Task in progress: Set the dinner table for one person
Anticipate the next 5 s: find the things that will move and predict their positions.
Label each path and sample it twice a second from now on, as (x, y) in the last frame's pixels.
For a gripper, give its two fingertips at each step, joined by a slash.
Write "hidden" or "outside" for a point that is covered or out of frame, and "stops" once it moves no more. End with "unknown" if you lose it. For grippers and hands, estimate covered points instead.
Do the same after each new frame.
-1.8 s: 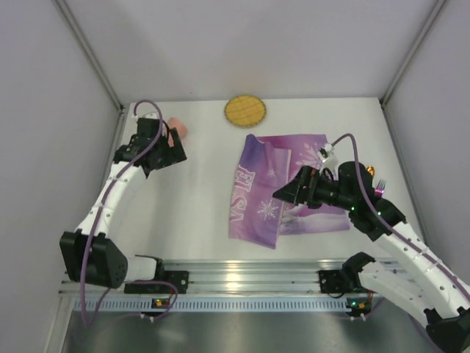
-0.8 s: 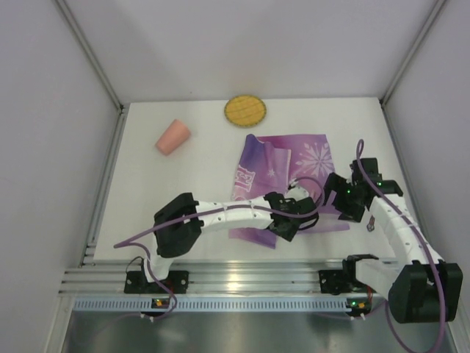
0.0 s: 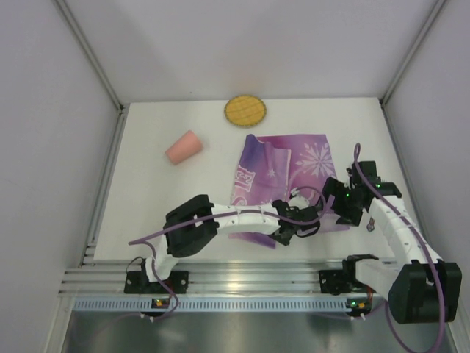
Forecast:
purple printed placemat: (286, 188) (285, 186) (287, 184) (285, 185) (257, 182) (257, 185) (256, 187) (256, 187) (259, 187) (260, 152) (258, 145)
pink cup: (184, 147) (192, 161) (197, 178) (197, 199) hidden hidden (90, 220) stops
robot's left gripper: (271, 233)/(278, 238) (266, 231)/(266, 231) (277, 211)/(277, 211) (237, 207)/(237, 207) (183, 206)/(183, 206) (186, 222)/(186, 222) (177, 181)/(199, 170) (179, 229)/(199, 216) (187, 233)/(193, 229) (199, 177)/(199, 177) (185, 113)/(185, 113)
robot's right gripper: (314, 210)/(337, 221) (316, 209)/(337, 222) (316, 215)/(337, 229) (328, 222)/(331, 224) (326, 220)/(326, 220) (320, 217)/(328, 223) (315, 196)/(334, 210) (327, 218)/(348, 233) (335, 220)/(340, 223) (329, 186)/(330, 186) (356, 105)/(356, 106)

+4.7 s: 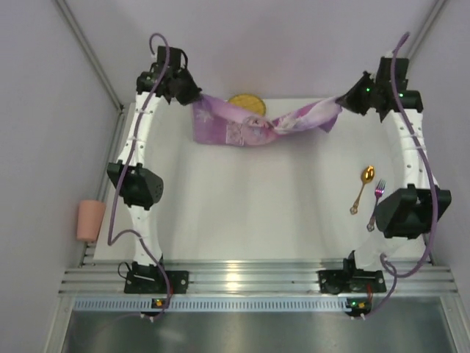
purple printed placemat: (258, 124) (258, 165) (256, 190) (254, 197) stops
pink cup: (90, 220) (90, 220) (90, 220) (90, 220) (90, 220) (90, 220) (90, 220) (90, 221) (101, 213) (196, 135) (291, 156)
robot's left gripper: (201, 99)/(201, 99) (180, 183)/(180, 183) (180, 226)/(180, 226) (157, 195)/(180, 178) (116, 184)/(137, 171) (81, 210)/(100, 198) (80, 209)/(98, 197) (83, 216)/(94, 210) (85, 208)/(85, 208) (187, 124)/(187, 124) (282, 149)/(282, 149)
robot's right gripper: (338, 102)/(338, 103) (329, 199)/(329, 199) (322, 226)/(328, 230) (319, 189)/(340, 204) (317, 186)/(337, 201) (307, 190)/(328, 202) (296, 198)/(318, 207) (293, 201)/(315, 208) (293, 202)/(315, 208) (309, 191)/(335, 200) (325, 198)/(350, 211)

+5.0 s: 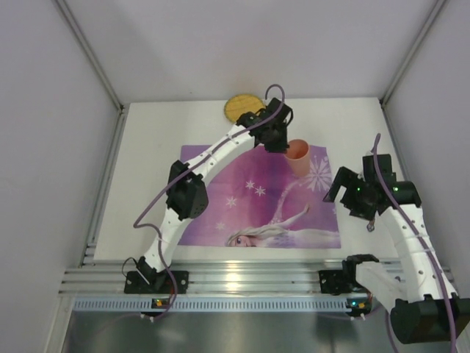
yellow woven plate: (245, 110) (245, 110) (245, 110) (245, 110) (245, 110) (248, 109) (266, 109) (258, 114) (244, 127) (252, 169) (251, 197)
robot's left gripper: (284, 150)/(284, 150) (287, 150)/(287, 150) (285, 154)/(301, 154) (239, 111)/(260, 102) (208, 124)/(220, 111) (226, 123)/(236, 110) (247, 118)/(248, 116) (241, 117)/(241, 117) (223, 123)/(223, 123) (228, 165)/(228, 164) (230, 190)/(230, 190)
robot's right gripper: (325, 199)/(351, 212) (331, 206)/(357, 219) (331, 207)/(358, 220) (332, 208)/(358, 221) (332, 208)/(359, 221) (333, 208)/(359, 222) (336, 206)/(363, 220) (335, 205)/(361, 219) (326, 203)/(351, 217) (324, 207)/(348, 221) (335, 157)/(358, 173)

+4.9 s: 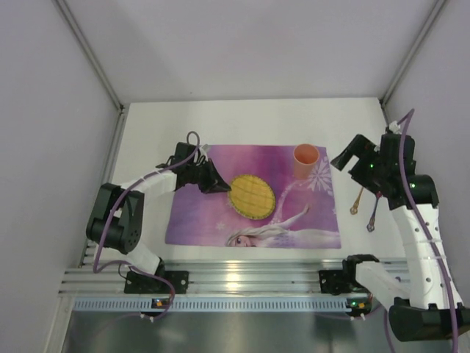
gold spoon: (362, 189) (362, 189) (362, 189) (363, 189) (361, 187) (320, 198) (297, 215) (287, 213) stops
robot's left gripper: (230, 189)/(230, 189) (215, 197)/(232, 189) (207, 196)/(225, 189) (205, 196)/(223, 188) (204, 195)/(222, 188) (199, 180)/(219, 171) (192, 181)/(213, 171) (186, 184)/(208, 175) (186, 186)/(207, 177) (188, 191)/(209, 182) (192, 189)/(213, 181)
robot's right gripper: (333, 161)/(356, 178) (352, 170)/(373, 189) (359, 184)/(373, 196) (365, 185)/(368, 188) (365, 184)/(365, 185) (321, 169)/(321, 170) (299, 207)/(300, 207) (289, 205)/(290, 205) (286, 194)/(288, 194) (362, 166)/(385, 185) (376, 194)/(392, 213)

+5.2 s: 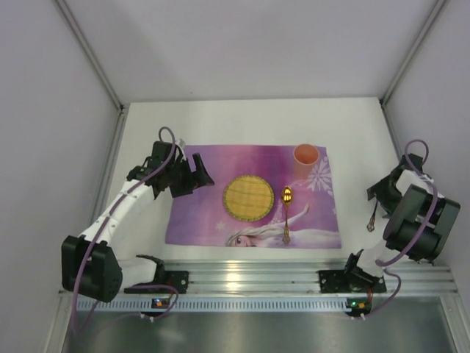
iridescent purple fork: (376, 205) (376, 203) (348, 175) (316, 145) (317, 148) (316, 149) (315, 149) (313, 150) (285, 151) (223, 159) (209, 183)
robot's left gripper: (192, 191)/(213, 183) (194, 194)/(214, 186) (208, 172)/(228, 165) (278, 158)/(295, 159) (306, 176)/(314, 177) (272, 152)/(284, 150) (290, 157)/(300, 157) (310, 176)/(312, 177) (286, 178)/(286, 178) (220, 190)/(220, 190) (210, 206)/(210, 206)
robot's right gripper: (371, 201)/(384, 216) (381, 205)/(381, 206) (348, 145)/(348, 145) (314, 145)/(314, 145) (316, 147)/(316, 147) (315, 148)/(316, 149) (314, 149)/(315, 149) (312, 149)/(312, 150) (298, 135)/(320, 150) (296, 140)/(318, 154) (299, 148)/(320, 162)

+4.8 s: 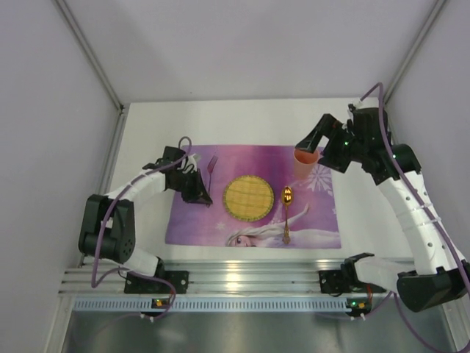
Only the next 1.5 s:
iridescent purple fork: (210, 180) (207, 189) stops
robot's left gripper: (211, 202)/(211, 202) (204, 209)/(209, 207) (184, 173)/(206, 167) (145, 172)/(170, 165)
robot's right gripper: (297, 146)/(319, 160) (301, 152)/(322, 166) (302, 144)/(324, 151) (312, 189)/(333, 195)

